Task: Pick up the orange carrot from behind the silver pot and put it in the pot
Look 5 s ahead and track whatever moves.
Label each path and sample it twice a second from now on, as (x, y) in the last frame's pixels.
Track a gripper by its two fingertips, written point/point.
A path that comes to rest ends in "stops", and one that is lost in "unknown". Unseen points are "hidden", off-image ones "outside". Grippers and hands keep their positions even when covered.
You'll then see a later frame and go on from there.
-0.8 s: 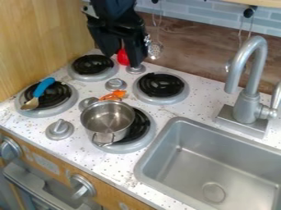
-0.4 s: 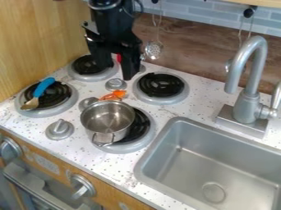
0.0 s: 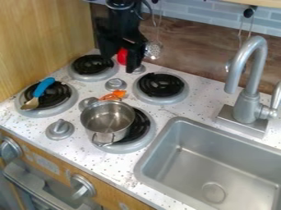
orange carrot: (112, 96) (112, 96) (112, 96) (112, 96) (111, 96) (105, 87) (95, 65) (86, 66) (83, 93) (102, 111) (107, 116)
black robot gripper: (106, 62)/(130, 72) (93, 66)/(116, 75) (82, 75)/(105, 83) (92, 89)/(114, 94) (101, 96)/(118, 100) (100, 87)/(112, 93) (91, 66)/(103, 72) (81, 67)/(94, 73) (80, 94)/(92, 100) (98, 109)/(111, 117) (100, 109)/(117, 118)

